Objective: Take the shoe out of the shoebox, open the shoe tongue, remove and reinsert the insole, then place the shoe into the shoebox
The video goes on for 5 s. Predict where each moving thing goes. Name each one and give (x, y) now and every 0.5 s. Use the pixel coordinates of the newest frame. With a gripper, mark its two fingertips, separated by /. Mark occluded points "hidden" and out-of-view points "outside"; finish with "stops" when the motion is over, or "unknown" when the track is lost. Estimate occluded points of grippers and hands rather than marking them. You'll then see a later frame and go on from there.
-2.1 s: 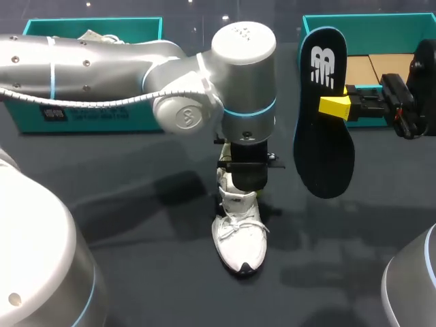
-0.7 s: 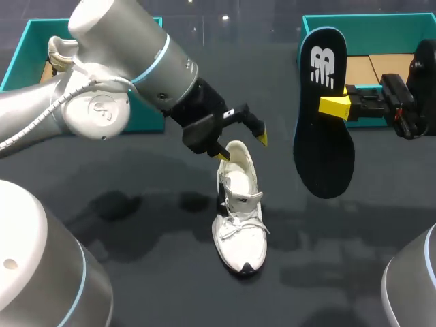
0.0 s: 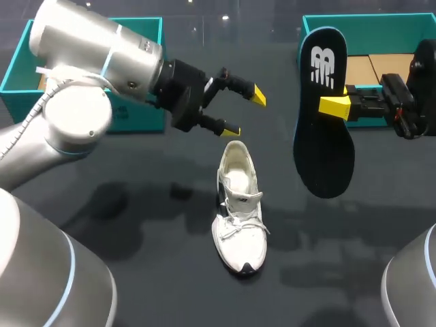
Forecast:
black and blue insole: (324, 116) (324, 116) (327, 112) (330, 104) (330, 99) (323, 95) (314, 88) (305, 82) (293, 80) (281, 78) (274, 81)
robot's left gripper: (263, 104)/(240, 130) (260, 97)/(244, 126) (257, 77)/(248, 110) (251, 75)/(244, 108) (249, 76)/(242, 109) (249, 76)/(242, 109) (249, 76)/(242, 109) (249, 76)/(242, 109) (249, 76)/(242, 110) (249, 76)/(242, 110) (258, 71)/(249, 106)
robot's right gripper: (319, 104)/(318, 102) (319, 104)/(318, 102) (320, 102)/(320, 101) (328, 88)/(328, 87) (323, 83)/(323, 82) (318, 79)/(318, 78) (314, 72)/(313, 72) (302, 62)/(302, 62) (284, 52)/(284, 53) (273, 50)/(273, 52) (265, 59)/(265, 60)

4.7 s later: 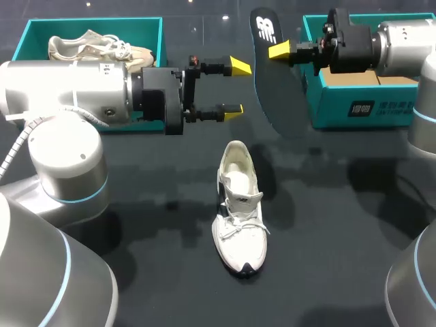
black and blue insole: (277, 77) (273, 83) (272, 87) (272, 87) (272, 87) (271, 85) (259, 90) (234, 94) (225, 95) (226, 99) (228, 104)
robot's left gripper: (249, 73)/(242, 108) (261, 72)/(253, 105) (268, 80)/(263, 98) (273, 83)/(269, 96) (274, 83)/(272, 91) (275, 86)/(275, 88) (262, 90)/(261, 91) (237, 92)/(237, 95) (232, 96)/(232, 98) (226, 98)/(226, 100) (232, 112)/(232, 115)
robot's right gripper: (268, 53)/(268, 55) (265, 59)/(265, 61) (264, 65)/(264, 66) (263, 65)/(263, 67) (263, 65)/(263, 67) (263, 65)/(263, 68) (274, 57)/(272, 81) (290, 61)/(282, 90) stops

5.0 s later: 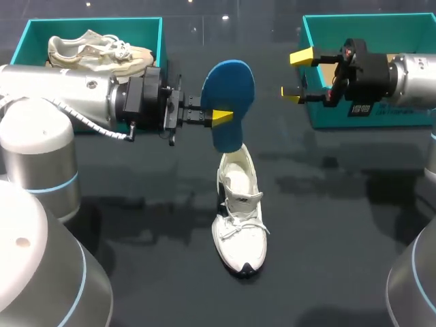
black and blue insole: (228, 104) (226, 101) (223, 96) (224, 102) (227, 117) (229, 122) stops
robot's left gripper: (232, 112)/(232, 115) (230, 109)/(230, 111) (229, 97)/(228, 98) (227, 94)/(227, 93) (231, 109)/(231, 108) (232, 111)/(232, 109) stops
robot's right gripper: (289, 61)/(282, 89) (289, 61)/(281, 89) (289, 60)/(281, 89) (289, 60)/(281, 89) (289, 60)/(281, 89) (285, 67)/(283, 92) (283, 68)/(290, 89) (266, 54)/(286, 73) (253, 55)/(285, 69) (223, 61)/(262, 70) (211, 68)/(255, 70)

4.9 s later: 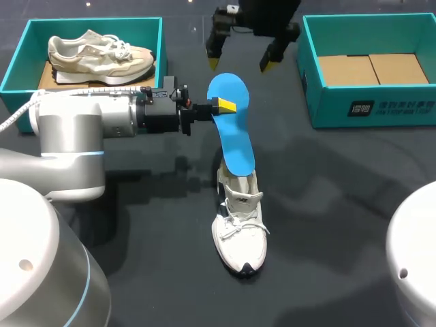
black and blue insole: (232, 122) (232, 122) (232, 122) (232, 122) (232, 122) (232, 122) (225, 111) (218, 97) (210, 83) (204, 74) (204, 83)
robot's left gripper: (235, 110)/(235, 108) (235, 110)/(235, 108) (235, 110)/(235, 108) (235, 110)/(235, 108) (235, 110)/(235, 108) (235, 110)/(235, 108) (230, 102)/(230, 101) (218, 90)/(218, 90) (216, 87)/(216, 88) (210, 83)/(210, 85) (215, 91)/(215, 93)
robot's right gripper: (213, 67)/(256, 70) (203, 74)/(249, 73) (208, 65)/(253, 70) (234, 71)/(272, 84) (248, 77)/(275, 99) (255, 81)/(270, 109) (255, 85)/(267, 114) (255, 85)/(264, 115) stops

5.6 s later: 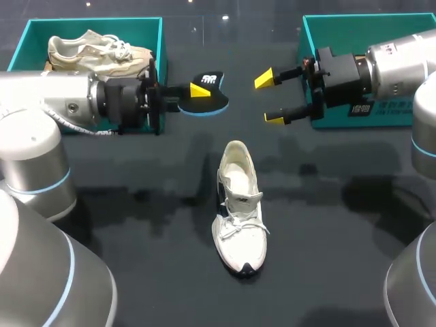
black and blue insole: (204, 95) (210, 96) (215, 97) (219, 97) (223, 96) (225, 93) (228, 96) (231, 95) (238, 96) (244, 93) (254, 97)
robot's left gripper: (209, 97)/(209, 99) (213, 97)/(213, 99) (216, 99)/(217, 101) (225, 97)/(225, 99) (227, 97)/(226, 98) (230, 93)/(230, 95) (232, 94)/(232, 95) (230, 92)/(229, 102) (208, 90)/(197, 121) (210, 94)/(195, 128) (208, 105)/(195, 144)
robot's right gripper: (255, 86)/(264, 116) (251, 91)/(257, 120) (248, 91)/(253, 120) (234, 97)/(239, 122) (225, 100)/(228, 112) (222, 104)/(225, 112) (225, 108)/(225, 111) (228, 108)/(228, 109) (237, 110)/(237, 111) (241, 108)/(242, 109) (252, 110)/(252, 111)

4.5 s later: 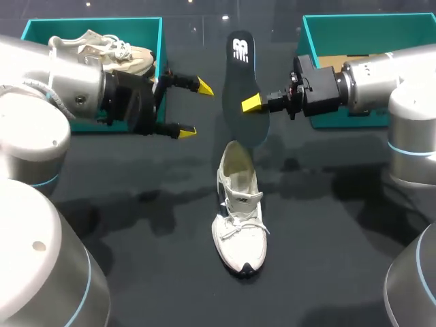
black and blue insole: (244, 93) (254, 97) (248, 99) (245, 102) (241, 104) (239, 104) (238, 103) (237, 101) (238, 101) (241, 105) (242, 106)
robot's left gripper: (210, 94)/(195, 128) (208, 105)/(195, 144) (206, 109)/(199, 145) (202, 117)/(198, 150) (207, 137)/(201, 169) (208, 141)/(201, 172) (205, 147)/(201, 178) (209, 157)/(203, 188) (210, 152)/(205, 183) (216, 153)/(209, 182) (216, 152)/(209, 182)
robot's right gripper: (241, 108)/(242, 109) (252, 110)/(252, 111) (247, 111)/(247, 112) (240, 116)/(240, 117) (235, 120)/(236, 121) (236, 123)/(236, 123) (236, 121)/(236, 121) (233, 123)/(233, 123) (234, 122)/(234, 121) (236, 126)/(235, 126) (237, 126)/(237, 126)

